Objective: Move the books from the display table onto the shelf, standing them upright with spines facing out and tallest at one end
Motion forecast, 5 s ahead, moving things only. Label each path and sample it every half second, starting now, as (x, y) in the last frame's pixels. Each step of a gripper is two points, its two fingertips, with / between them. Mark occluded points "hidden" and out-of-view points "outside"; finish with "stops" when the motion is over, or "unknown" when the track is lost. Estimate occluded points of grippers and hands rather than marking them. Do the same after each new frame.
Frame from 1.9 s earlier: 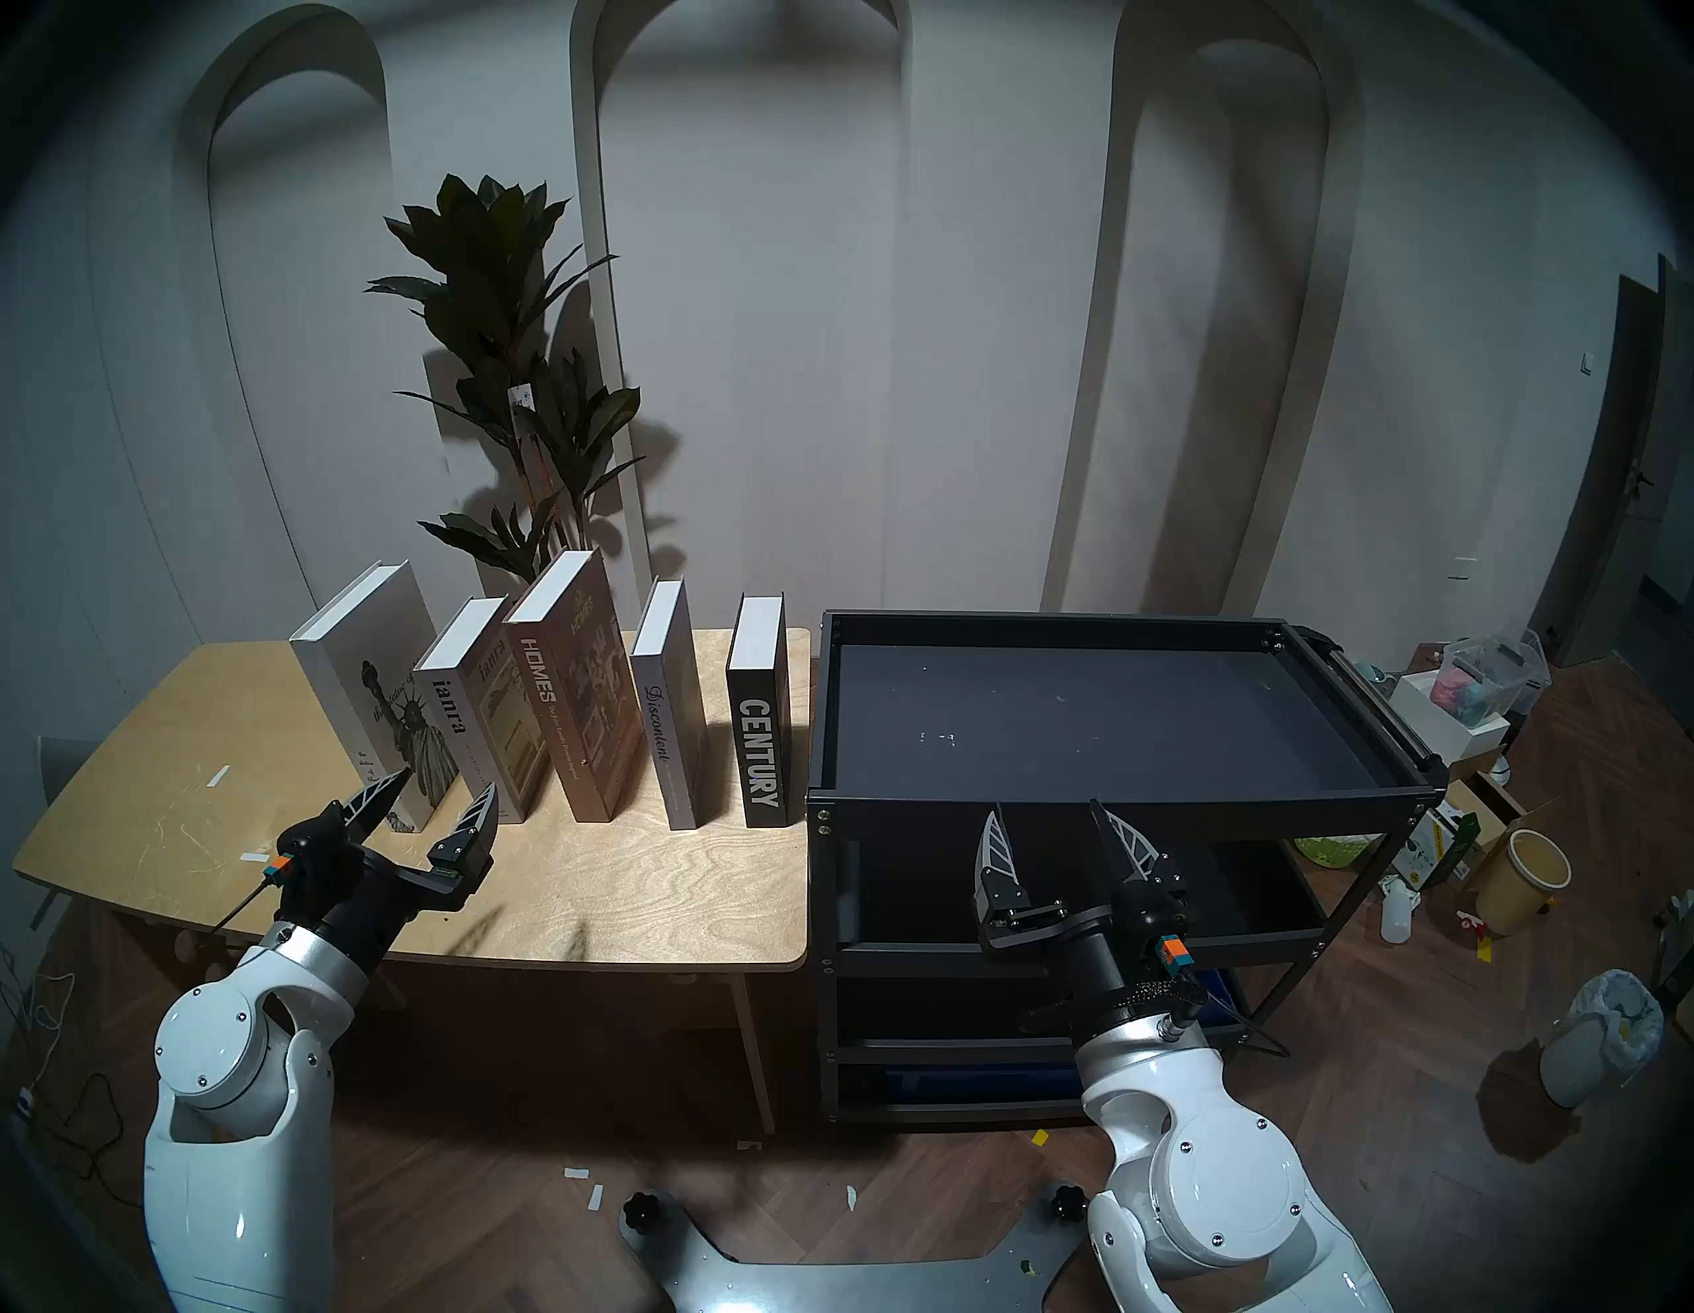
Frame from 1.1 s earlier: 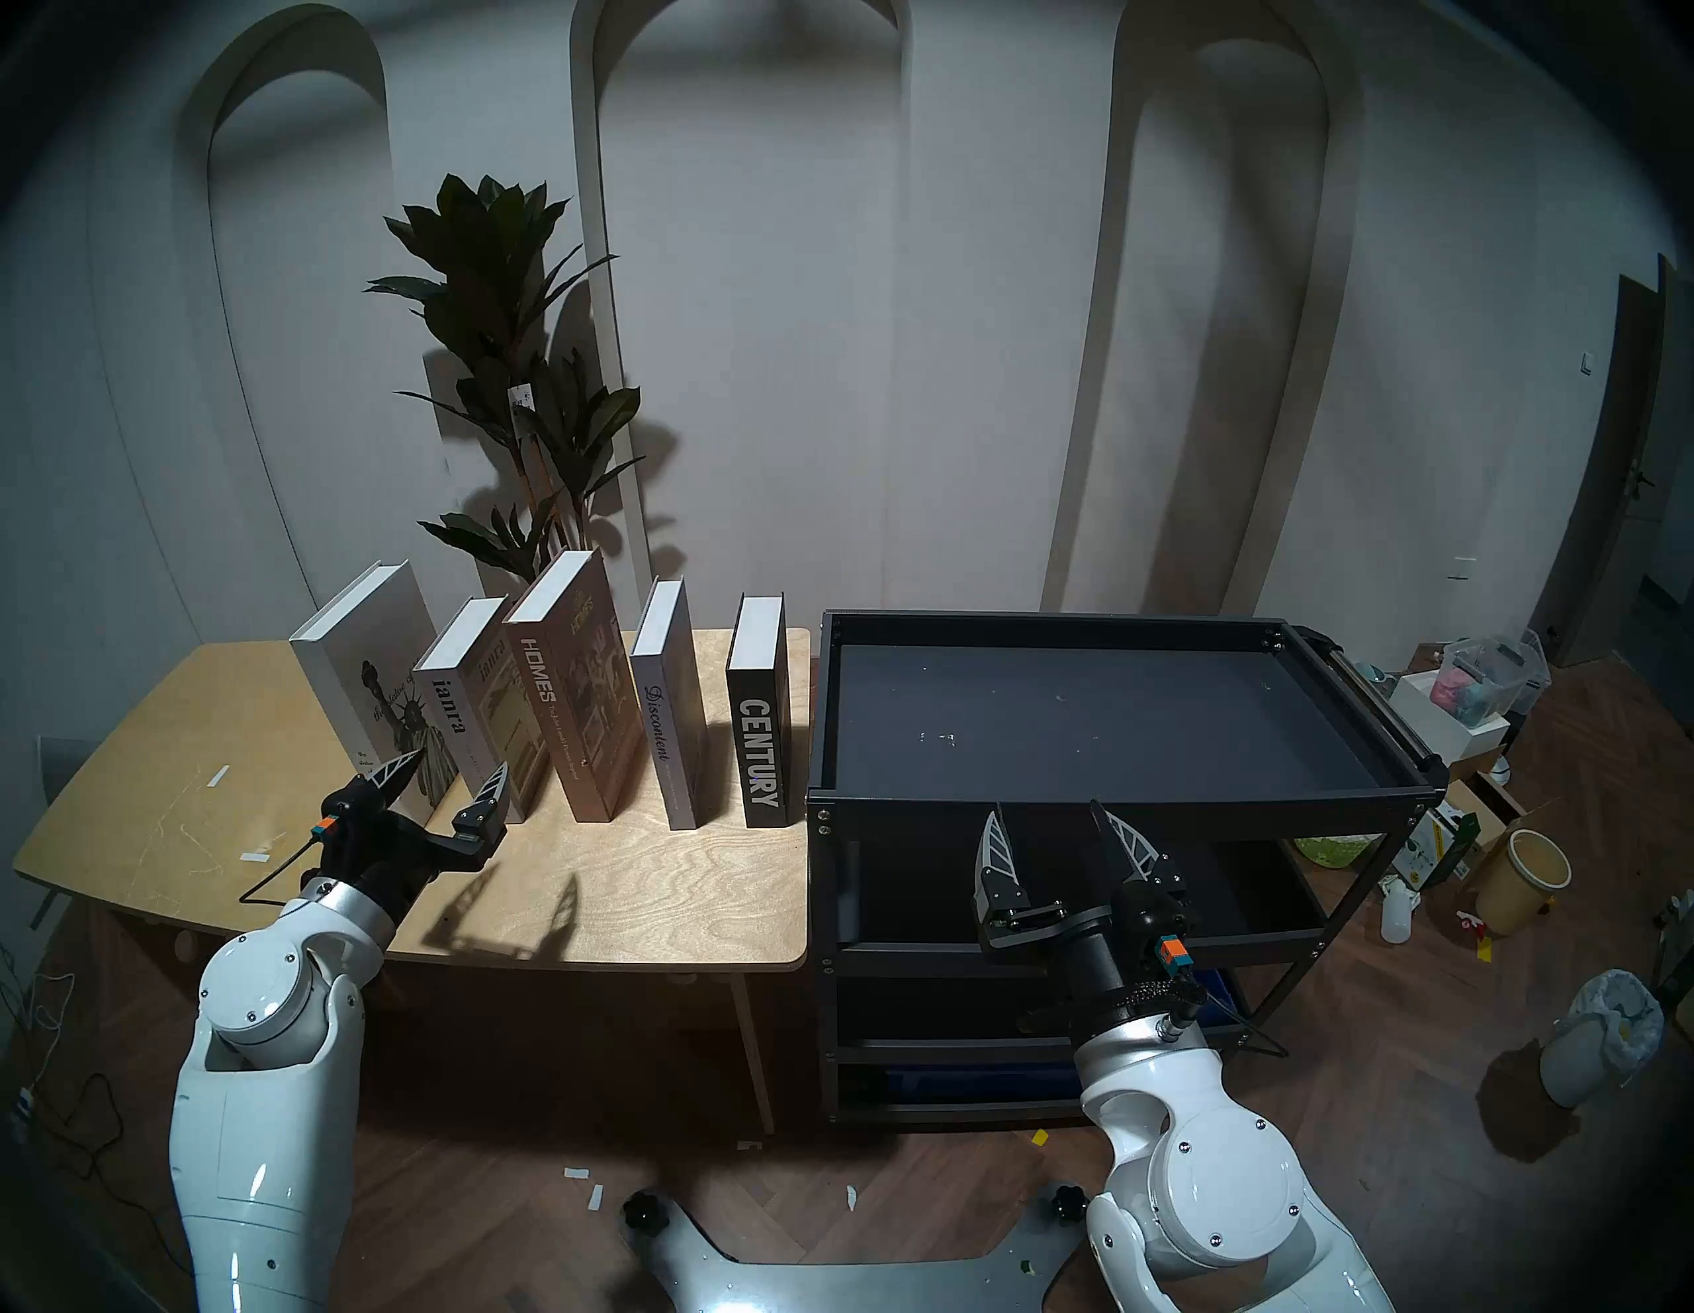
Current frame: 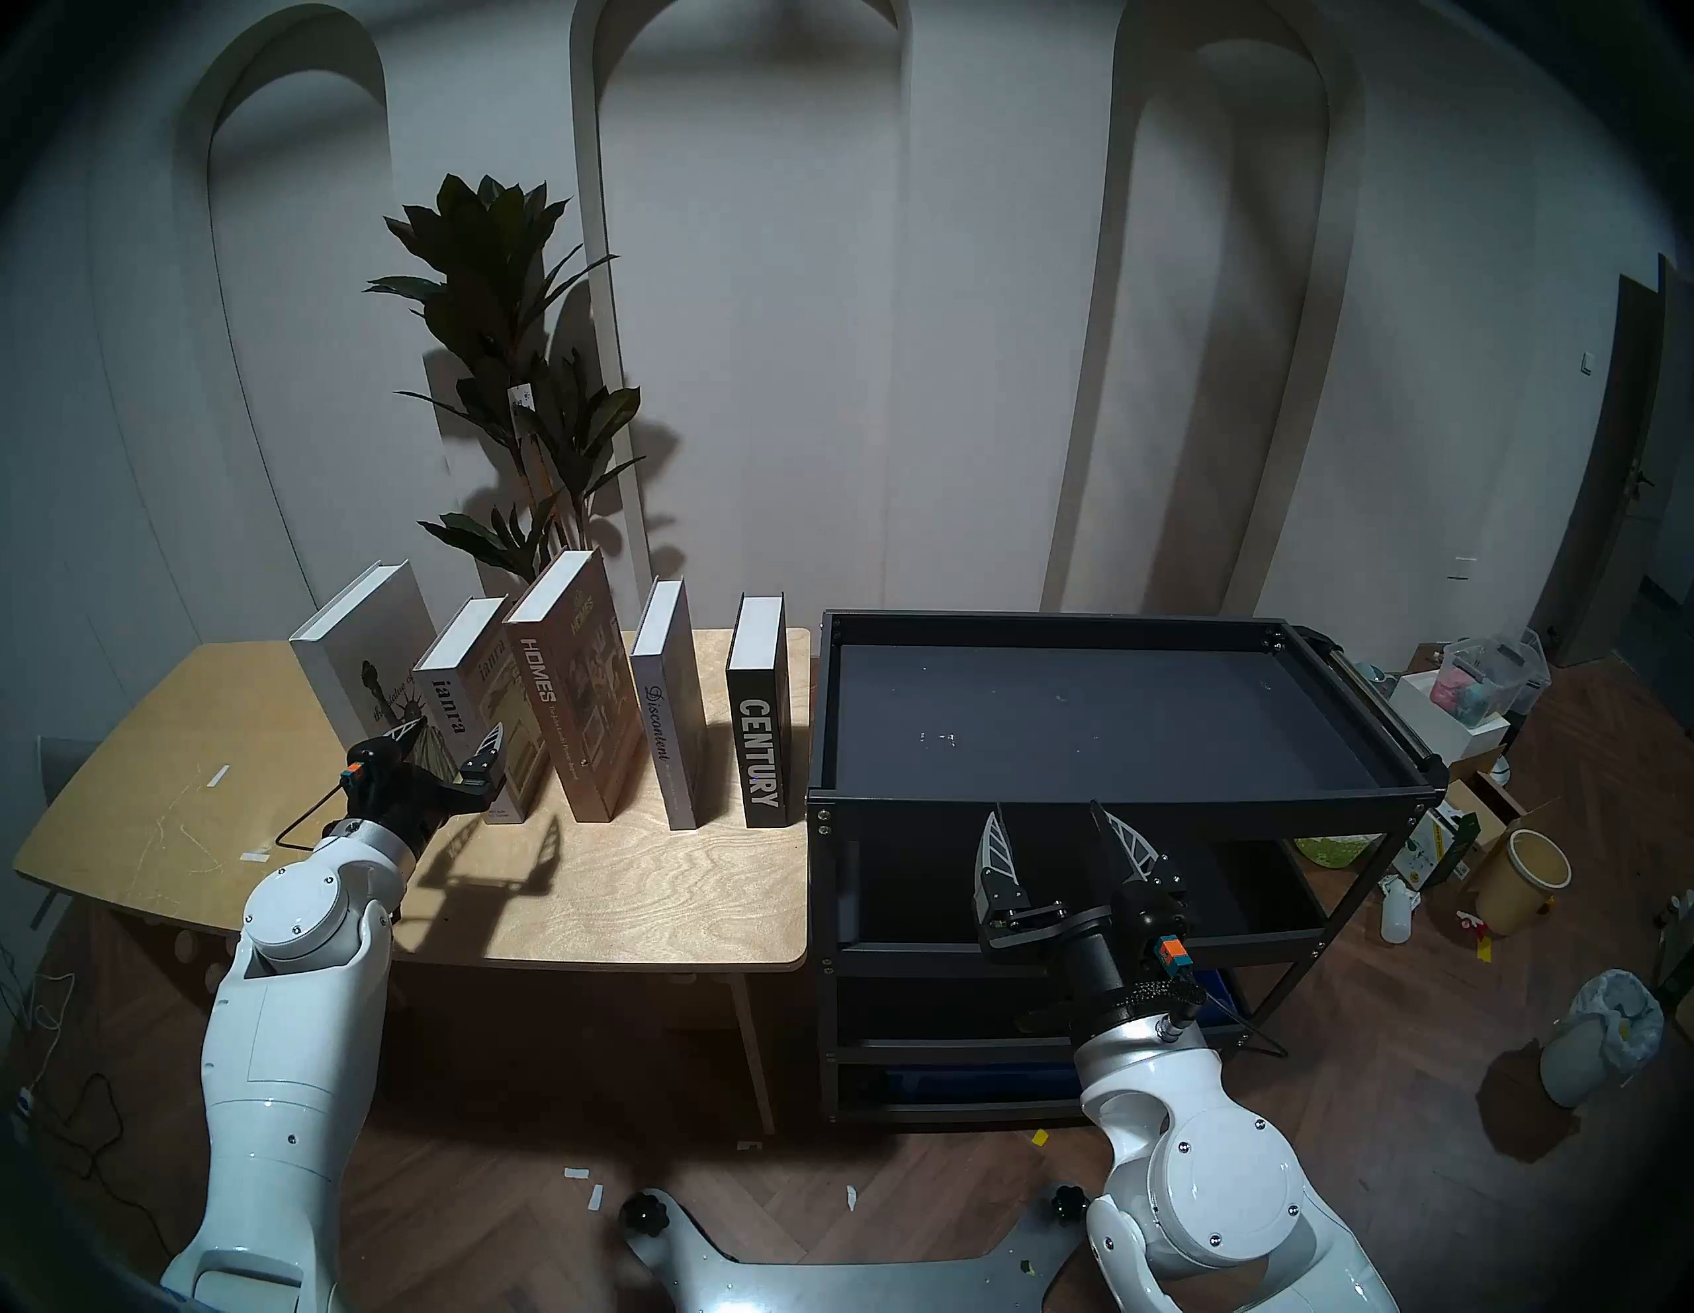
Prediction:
light grey ianra book: (484, 709) (484, 709) (484, 709) (484, 709) (484, 696) (474, 642) (463, 588) (434, 491) (443, 363) (563, 299) (706, 338)
robot's left gripper: (418, 724)/(489, 729) (405, 714)/(475, 717) (409, 688)/(477, 691) (419, 662)/(487, 667) (444, 649)/(476, 652) (441, 616)/(476, 619) (424, 535)/(461, 544) (407, 432)/(447, 449) (380, 275)/(425, 292) (493, 180)/(541, 190) (684, 216)/(732, 226)

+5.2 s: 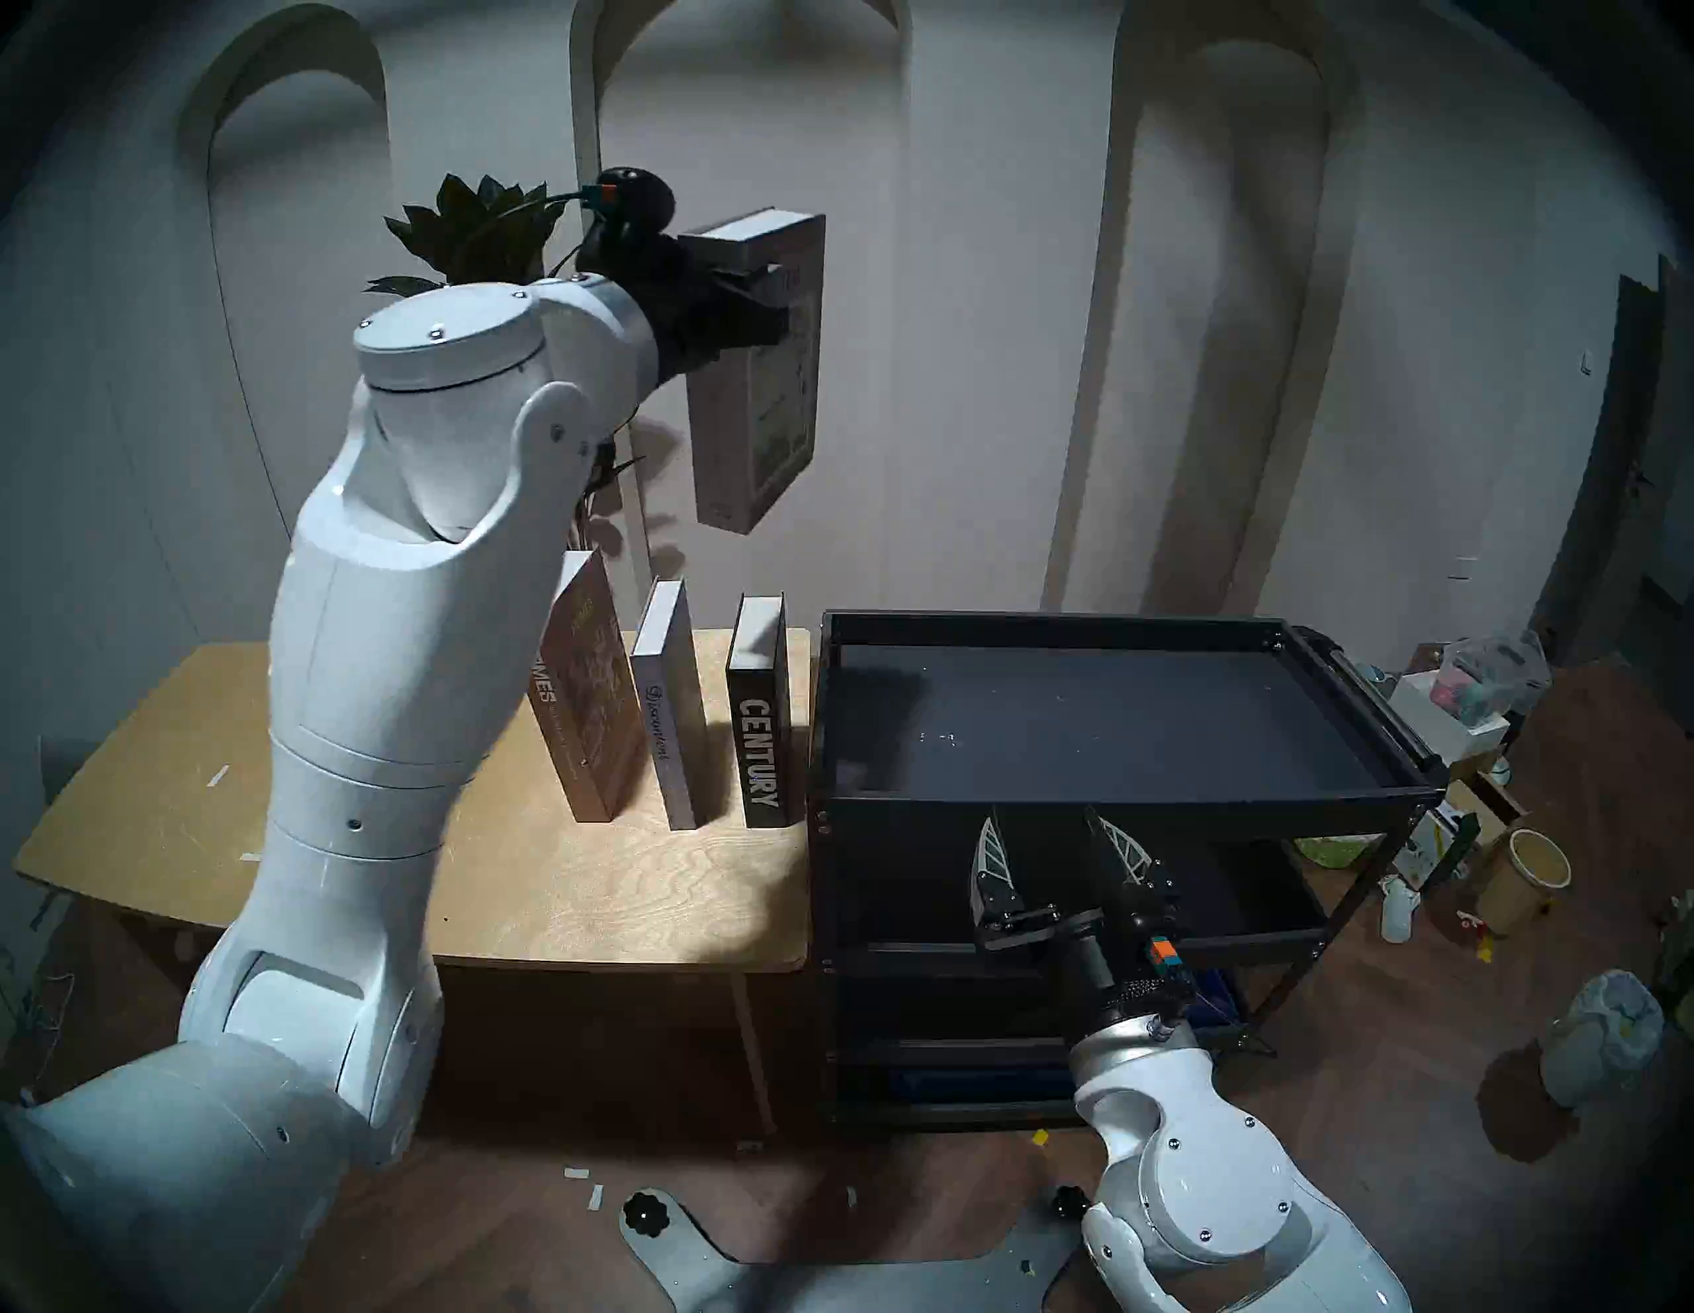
light grey ianra book: (754, 368) (770, 395) (787, 423) (806, 460) (836, 537) (827, 521) (818, 505) (812, 500) (824, 540) (837, 580) (835, 624)
robot's left gripper: (714, 253)/(761, 260) (728, 284)/(777, 287) (692, 281)/(744, 273) (744, 344)/(798, 332) (773, 421)/(826, 409) (805, 448)/(861, 439) (801, 449)/(858, 442) (772, 439)/(830, 429) (764, 477)/(818, 467) (782, 506)/(833, 497) (743, 519)/(845, 498)
robot's right gripper: (1075, 814)/(982, 821) (1075, 813)/(982, 820) (1038, 733)/(941, 739) (958, 673)/(859, 687) (902, 638)/(804, 658) (868, 612)/(776, 636) (823, 588)/(735, 615) (819, 558)/(728, 584) (853, 541)/(759, 567) (855, 586)/(794, 605) (849, 596)/(796, 616)

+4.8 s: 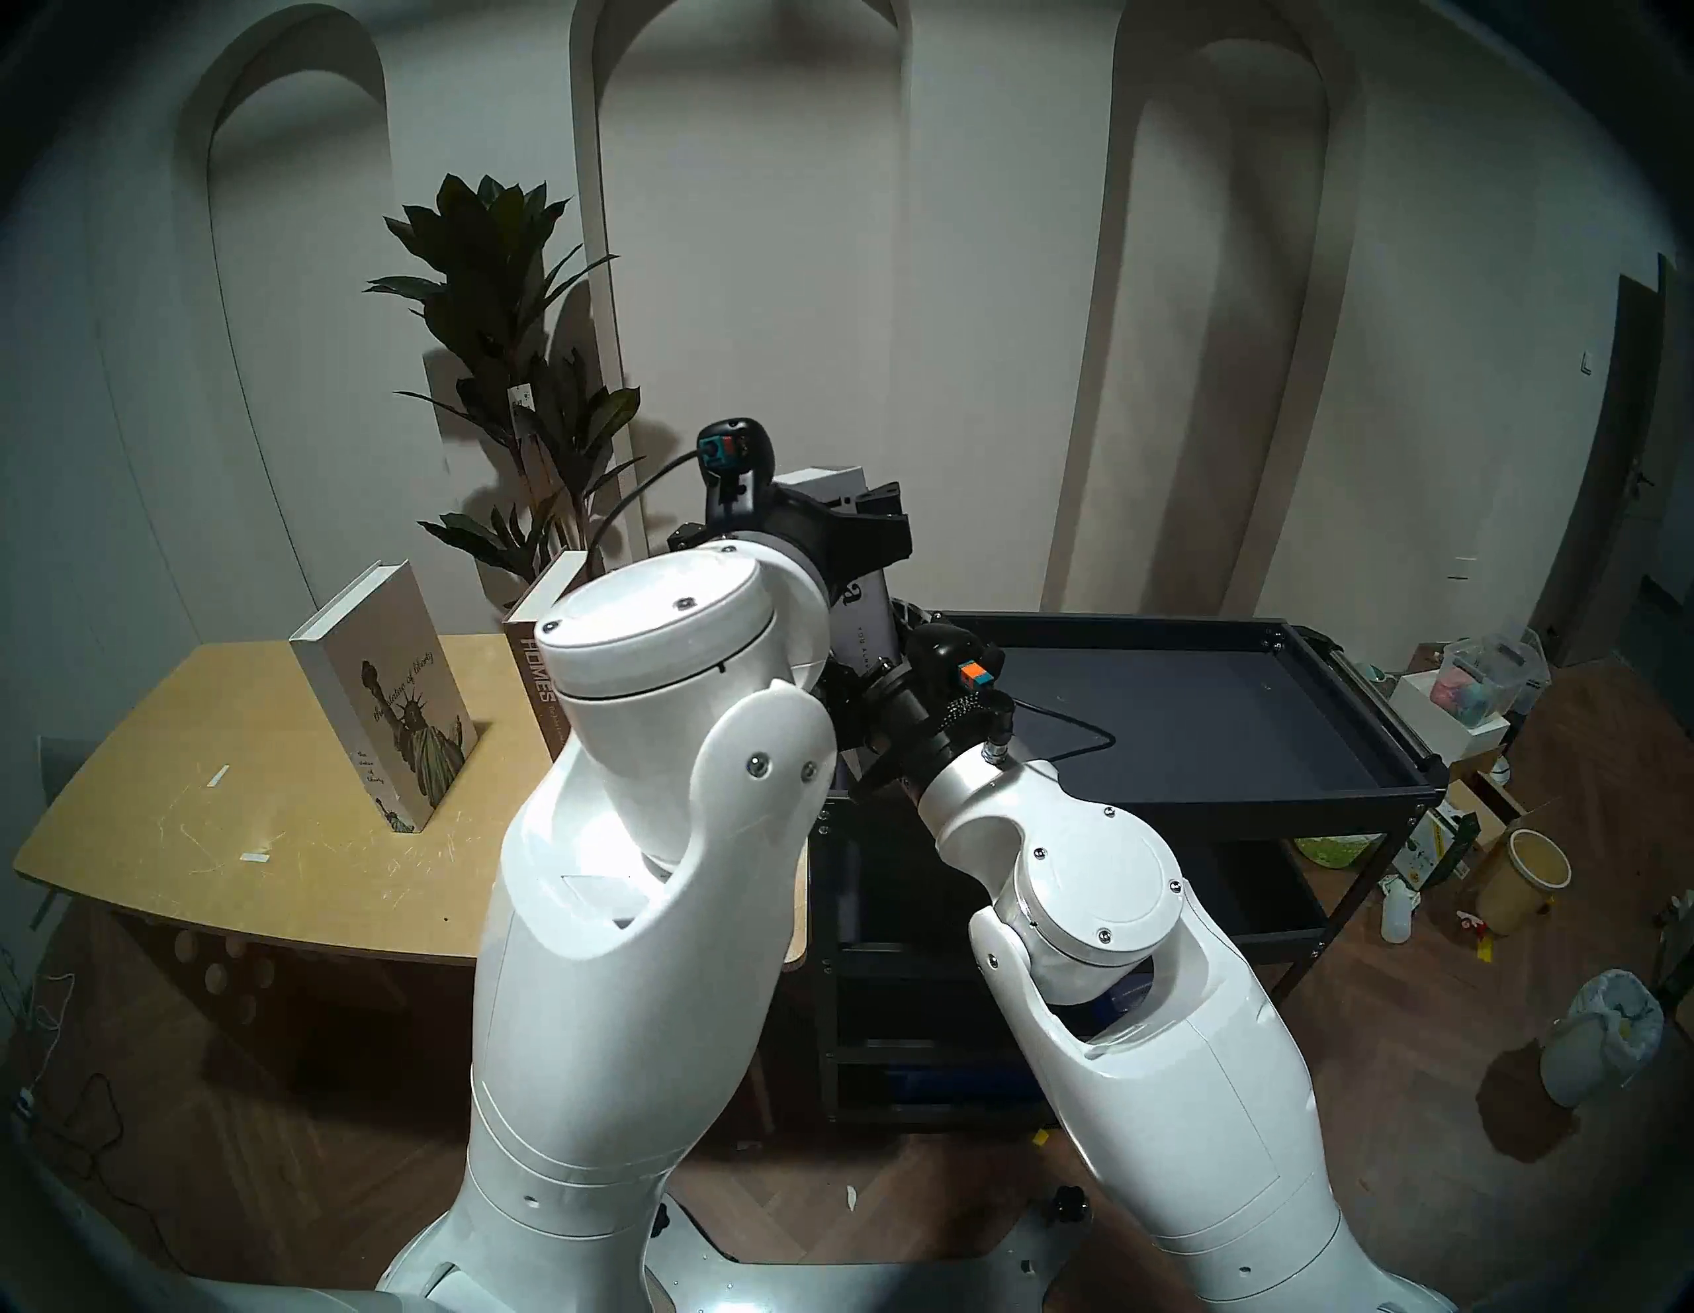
light grey ianra book: (836, 622) (834, 627) (818, 588) (914, 546) (1009, 504) (1117, 487) (1182, 557) (1220, 598) (1252, 598) (1267, 594) (1278, 597)
robot's left gripper: (747, 518)/(853, 497) (744, 511)/(843, 492) (730, 475)/(832, 456) (694, 381)/(796, 344) (643, 315)/(742, 274) (600, 476)/(685, 460) (520, 502)/(600, 496) (478, 506)/(556, 512) (506, 517)/(583, 532) (453, 494)/(531, 509) (421, 508)/(498, 523)
robot's right gripper: (855, 598)/(795, 619) (841, 590)/(791, 609) (824, 557)/(777, 575) (851, 587)/(815, 601) (965, 484)/(928, 493) (1142, 455)/(1106, 459) (1187, 541)/(1156, 544) (1233, 578)/(1204, 581) (1273, 580)/(1246, 583) (1276, 568)/(1249, 572) (1276, 566)/(1250, 570)

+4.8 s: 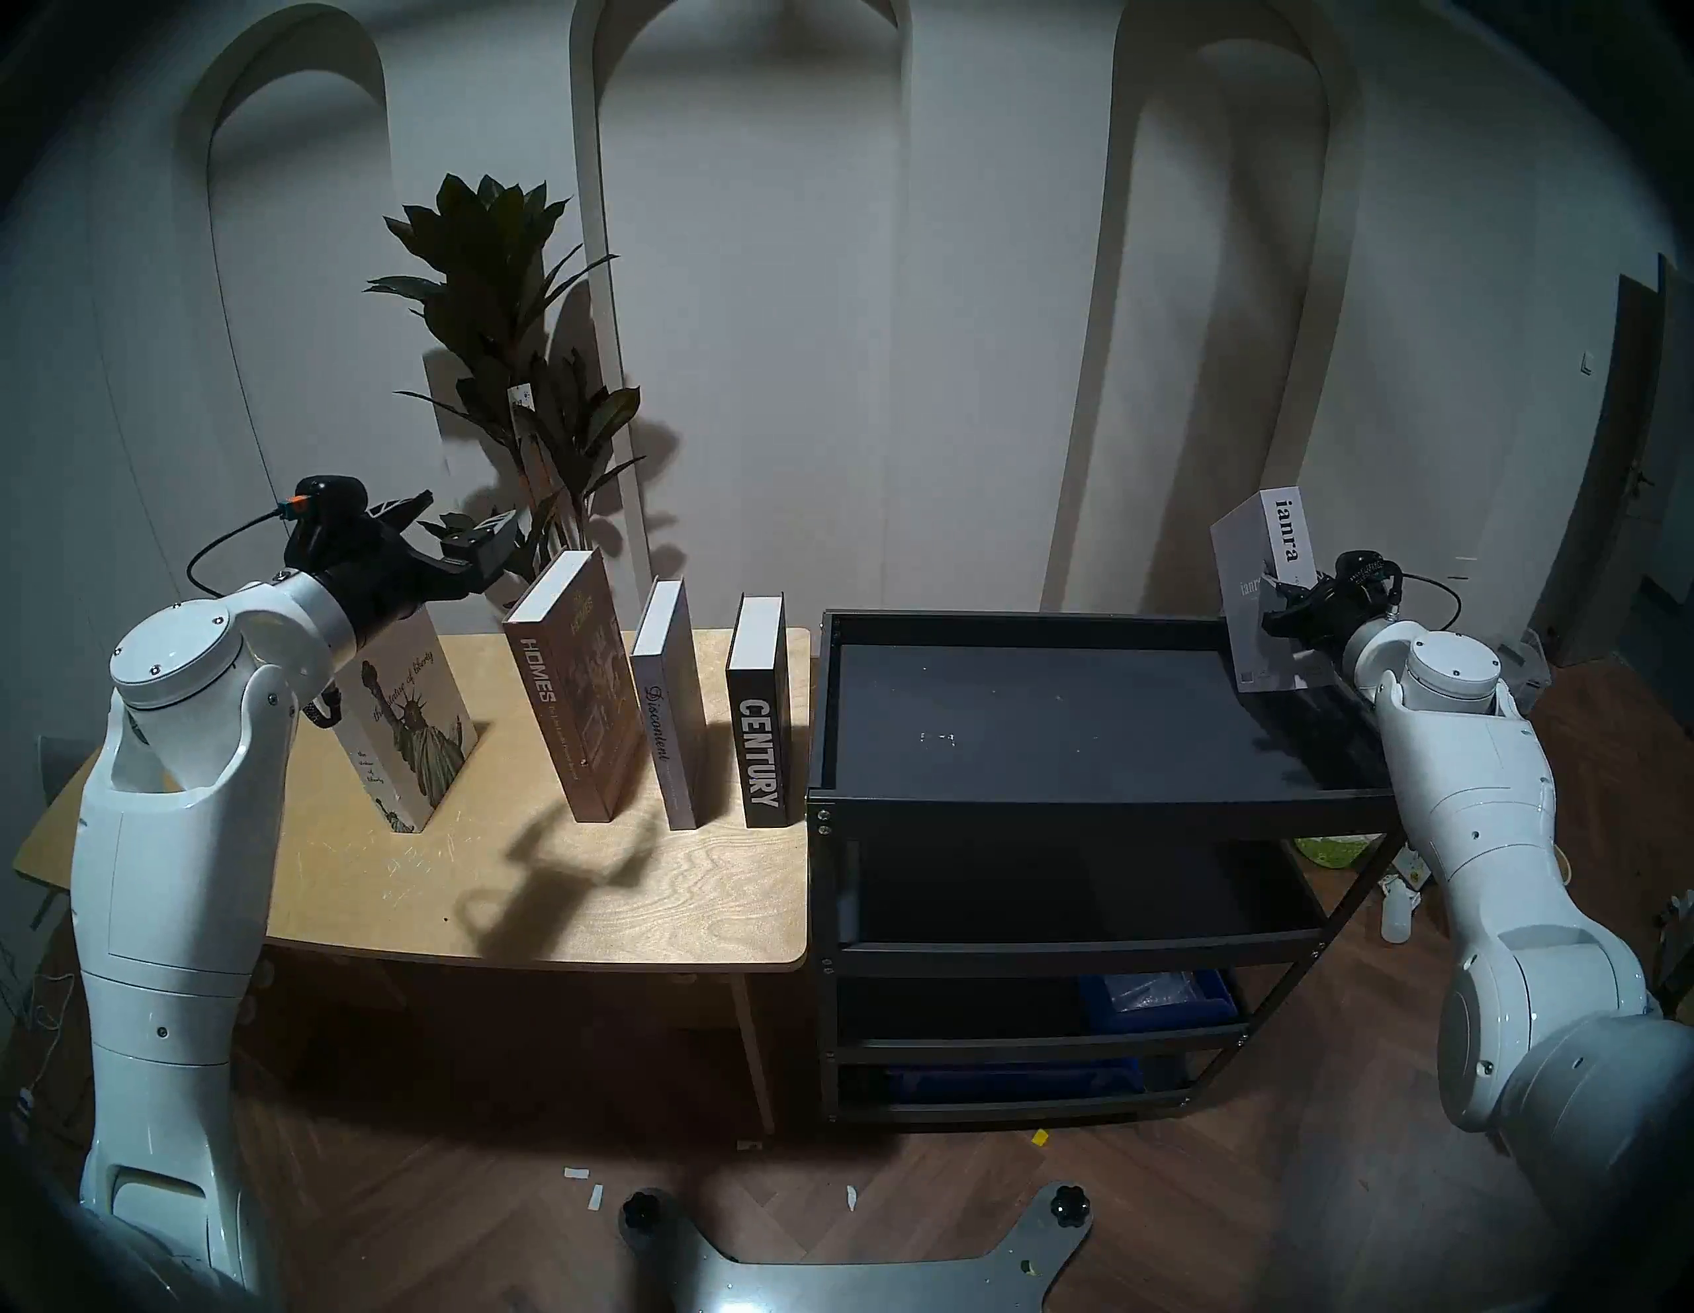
light grey ianra book: (1270, 588) (1289, 612) (1308, 635) (1326, 659) stops
robot's left gripper: (423, 501)/(500, 515) (420, 514)/(497, 531) (421, 510)/(499, 526) (422, 506)/(501, 521) (429, 512)/(508, 528) (437, 513)/(515, 530) (451, 515)/(529, 533) (454, 508)/(533, 527) (451, 505)/(531, 524) (427, 543)/(506, 561) (284, 560)/(367, 572)
robot's right gripper: (1278, 565)/(1251, 570) (1277, 580)/(1252, 585) (1320, 618)/(1295, 621) (1332, 667)/(1308, 669) (1335, 681)/(1310, 682) (1349, 697)/(1291, 697) (1402, 630)/(1342, 625) (1464, 499)/(1405, 494) (1407, 447)/(1351, 448) (1222, 499)/(1173, 508) (1042, 580)/(991, 593)

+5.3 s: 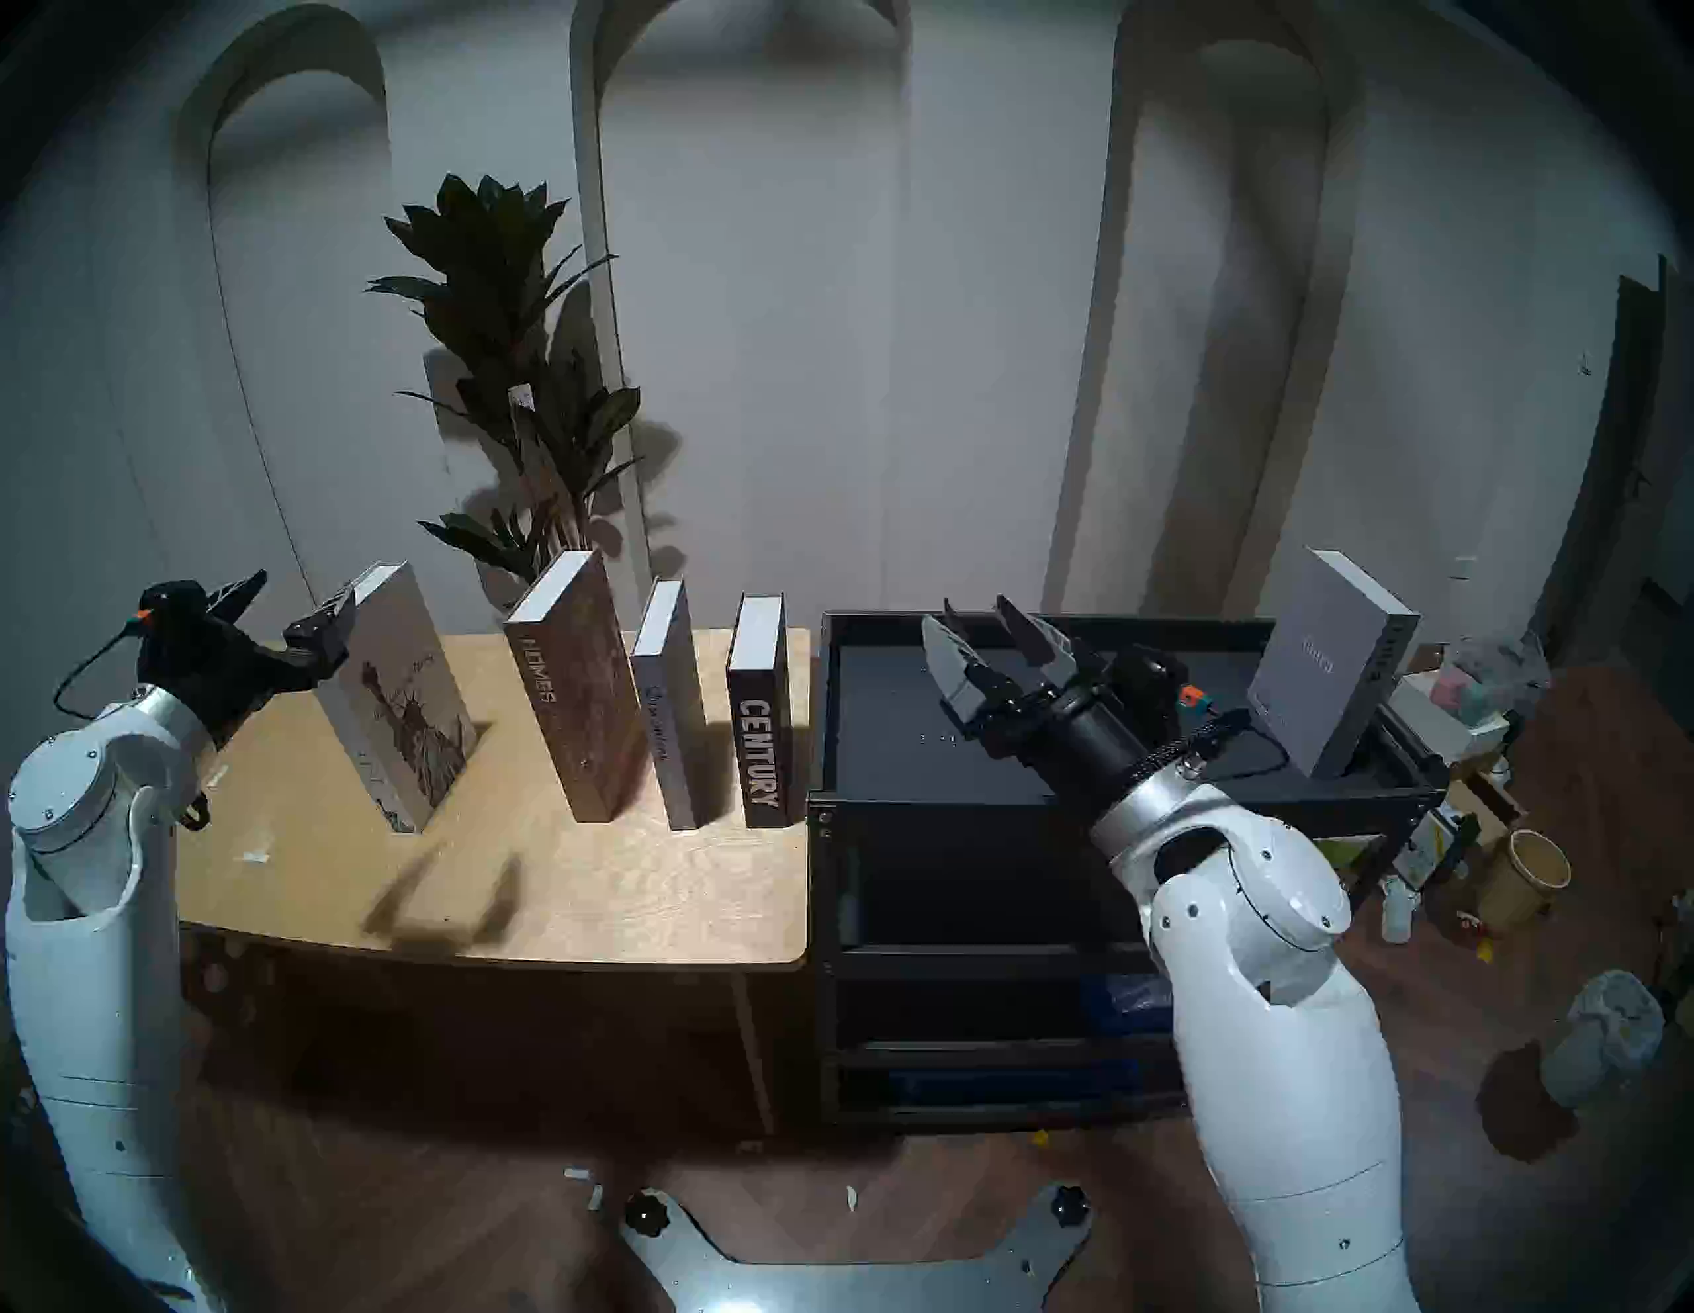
robot's left gripper: (254, 580)/(336, 589) (228, 599)/(309, 607) (196, 608)/(275, 615) (191, 601)/(270, 611) stops
robot's right gripper: (983, 608)/(920, 621) (967, 644)/(889, 647) (925, 686)/(840, 689) (889, 695)/(803, 701) (858, 679)/(771, 683) (847, 648)/(758, 647) (816, 649)/(730, 655) (797, 635)/(712, 644) (795, 647)/(713, 659) (786, 659)/(706, 674) (787, 670)/(710, 687)

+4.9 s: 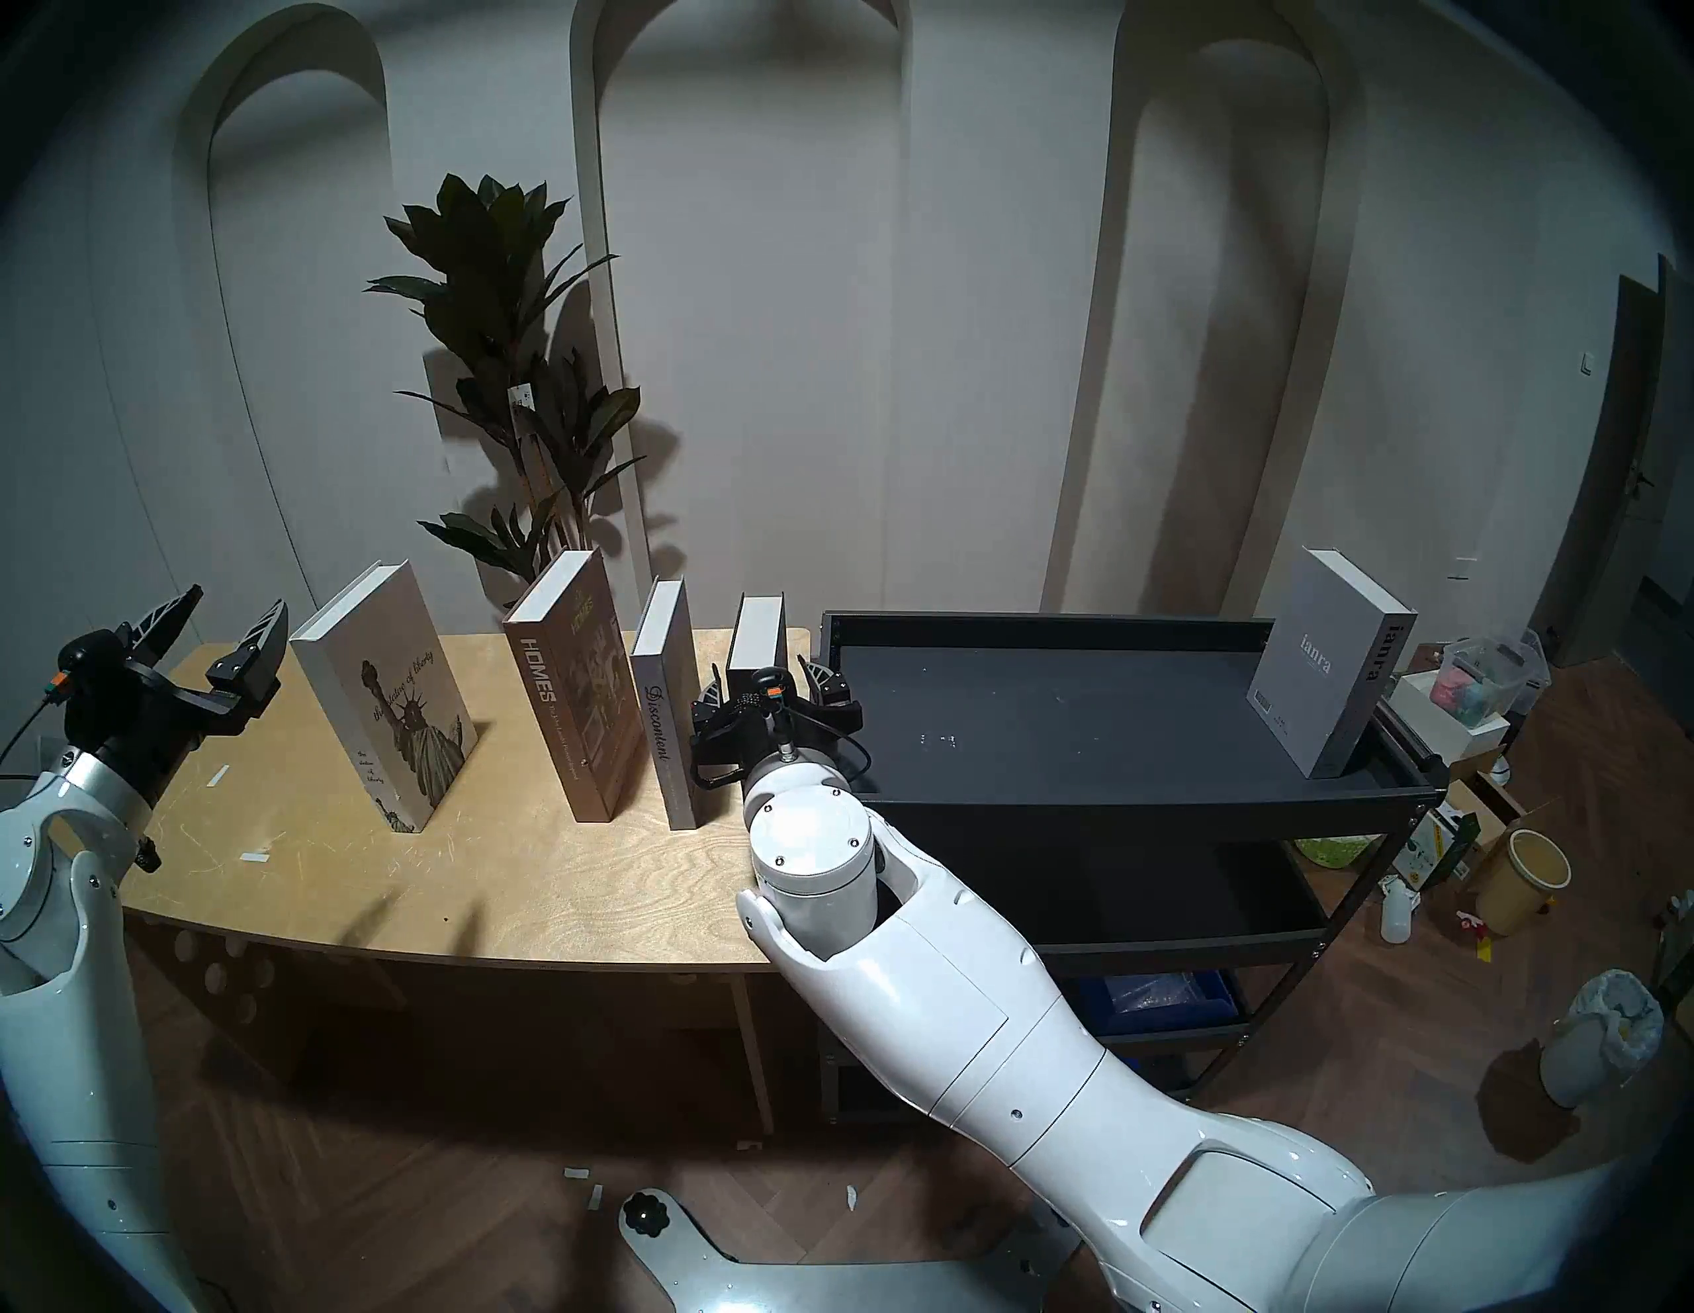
black CENTURY book: (760, 709) (762, 691) (776, 642) (798, 572) (896, 541) (1010, 531) (1101, 565) (1145, 605) (1169, 623) (1205, 629) (1240, 636)
robot's right gripper: (788, 667)/(709, 683) (760, 672)/(728, 679) (781, 618)/(749, 622) (799, 548)/(764, 550) (891, 485)/(855, 484) (1030, 488)/(995, 488) (1132, 521)/(1099, 523) (1178, 565)/(1149, 567) (1199, 576)/(1172, 580) (1260, 572)/(1233, 577) (1277, 593)/(1250, 597)

